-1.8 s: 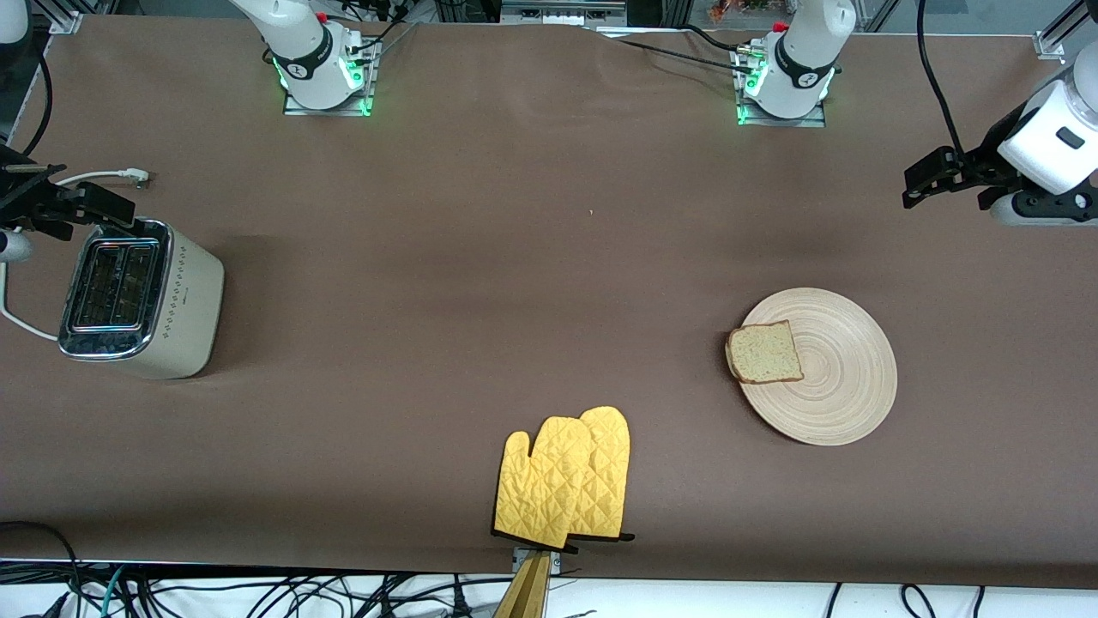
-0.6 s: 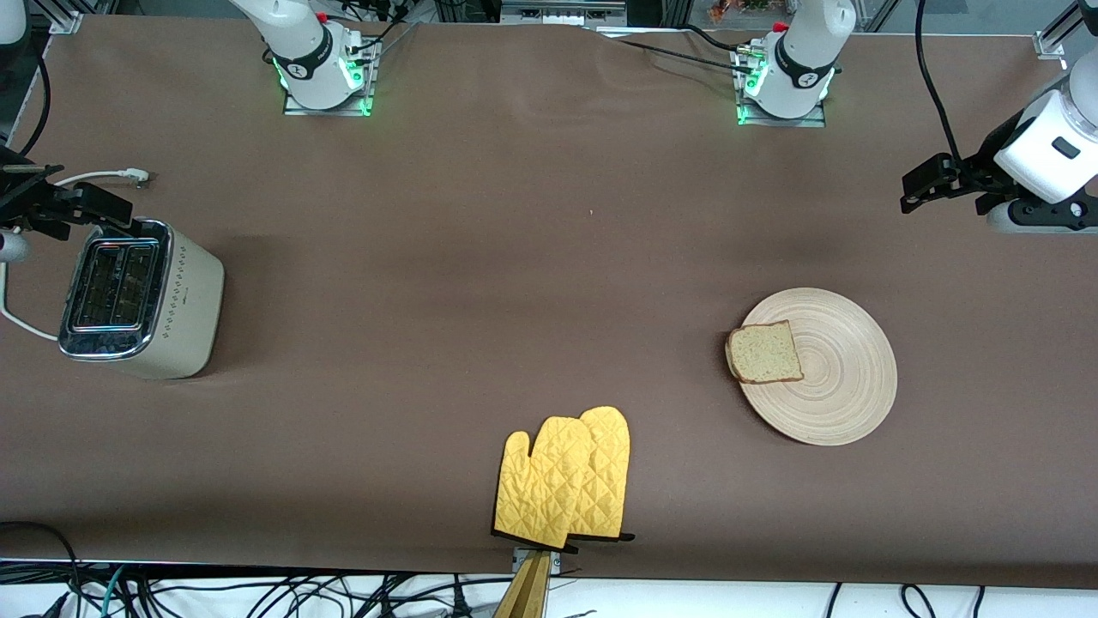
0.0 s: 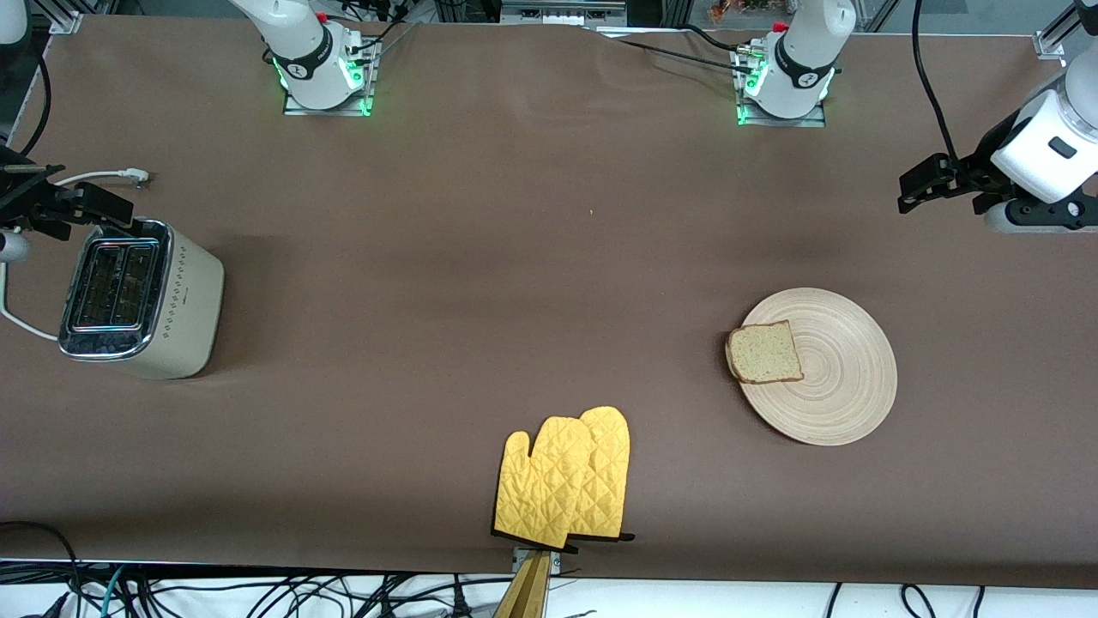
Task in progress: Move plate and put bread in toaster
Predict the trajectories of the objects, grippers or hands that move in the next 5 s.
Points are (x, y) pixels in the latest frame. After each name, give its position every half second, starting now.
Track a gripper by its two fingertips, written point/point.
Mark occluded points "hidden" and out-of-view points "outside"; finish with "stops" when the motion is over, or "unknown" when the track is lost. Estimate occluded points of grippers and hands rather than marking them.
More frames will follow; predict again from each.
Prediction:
robot's left gripper: (903, 205)/(972, 205) (906, 206)/(974, 205) (906, 206)/(974, 205) (906, 206)/(974, 205) (906, 206)/(974, 205) (923, 209)/(991, 206) (970, 215)/(1038, 207) (957, 228)/(1021, 219) (937, 287)/(987, 282) (926, 310)/(960, 313) (898, 332)/(919, 339)

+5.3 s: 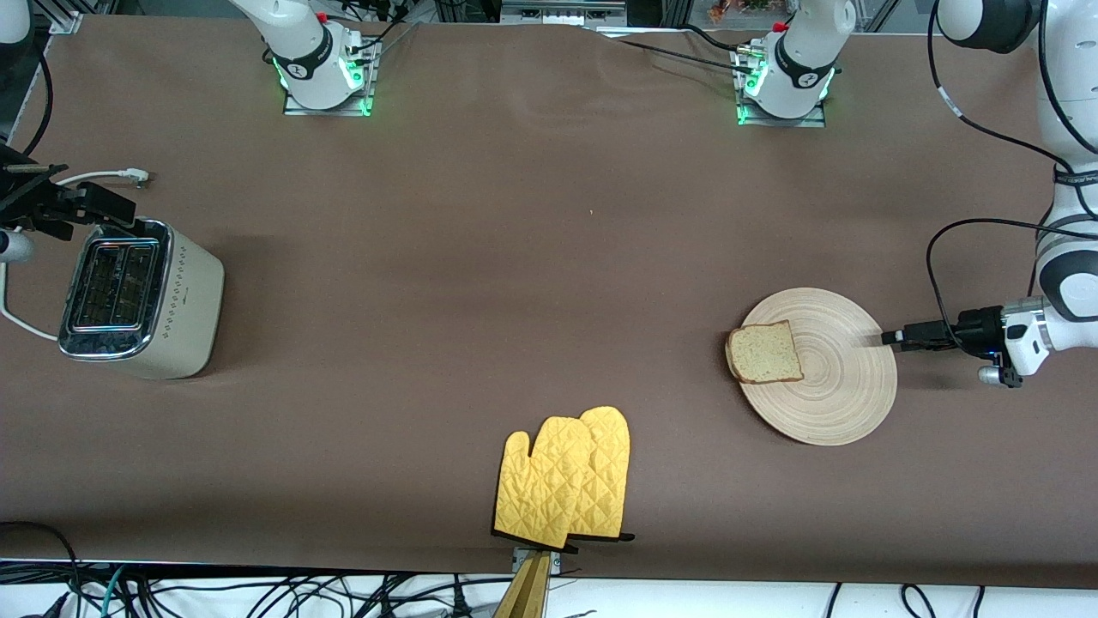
round wooden plate: (817, 366) (817, 366) (816, 366) (812, 366) (804, 368) (752, 375) (649, 364) (548, 342) (480, 324) stops
slice of bread: (763, 354) (763, 354) (762, 354) (759, 354) (750, 354) (697, 359) (597, 342) (498, 321) (434, 308) stops
robot's left gripper: (883, 339)/(900, 345) (863, 344)/(876, 348) (857, 346)/(866, 348) (852, 345)/(854, 346) (844, 346)/(845, 346) (802, 353)/(802, 354) (702, 345)/(703, 346) (588, 328)/(590, 330) (531, 304)/(534, 306) (528, 302)/(533, 304) (541, 310)/(563, 316)

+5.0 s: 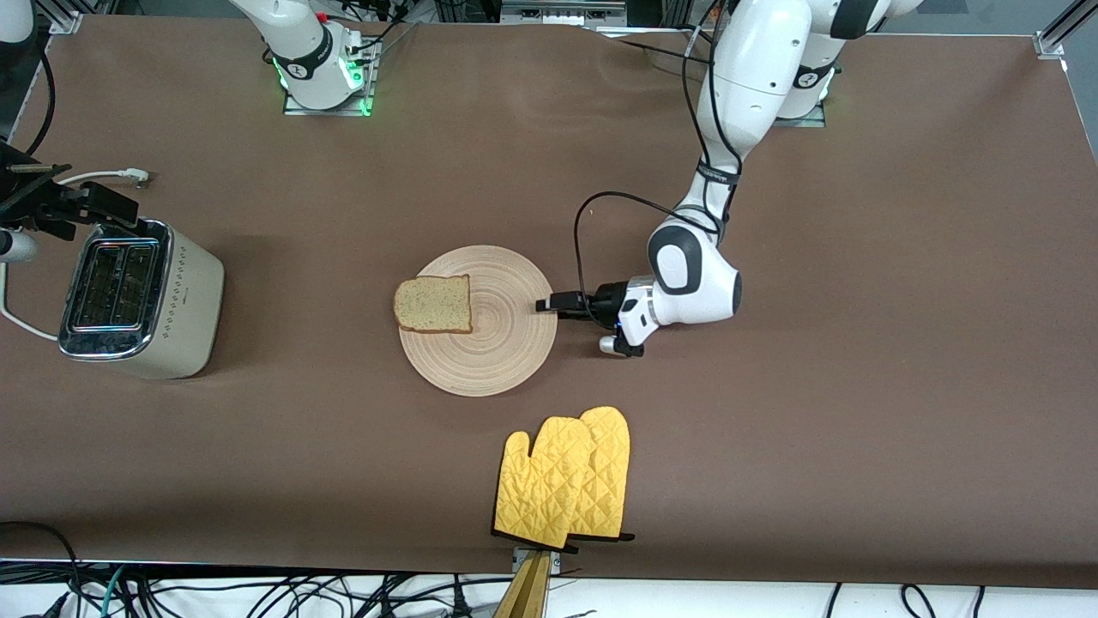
slice of bread: (432, 304) (432, 304) (432, 304) (432, 304) (432, 304) (384, 293) (331, 281) (274, 268) (157, 252) (72, 268) (100, 295)
robot's left gripper: (538, 307)/(559, 313) (647, 332)/(671, 340) (751, 283)/(793, 299) (871, 264)/(932, 280) (923, 229)/(991, 239) (927, 226)/(996, 232) (905, 226)/(971, 231) (907, 229)/(974, 234) (908, 238)/(975, 243) stops
robot's right gripper: (76, 234)/(142, 231) (104, 232)/(168, 229) (310, 272)/(362, 270) (357, 298)/(399, 301) (382, 303)/(412, 303) (400, 302)/(404, 302) (366, 281)/(369, 281) (237, 260)/(241, 260) (92, 237)/(97, 238) (14, 258)/(20, 258) (36, 279)/(41, 279)

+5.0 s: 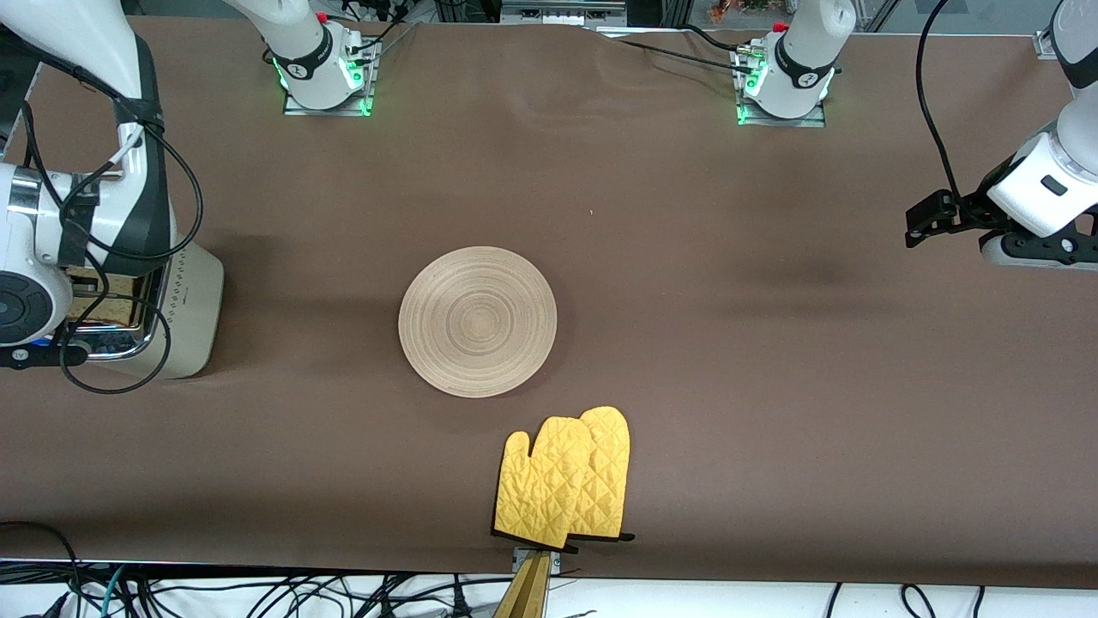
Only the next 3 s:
slice of bread: (99, 295) (108, 295) (116, 293) (124, 292) hidden (127, 288) (127, 288)
robot's right gripper: (36, 279)/(42, 279) (42, 266)/(47, 266) (48, 272)/(53, 273) (52, 284)/(62, 286) (37, 282)/(99, 292) (58, 248)/(137, 263) (97, 244)/(158, 253)

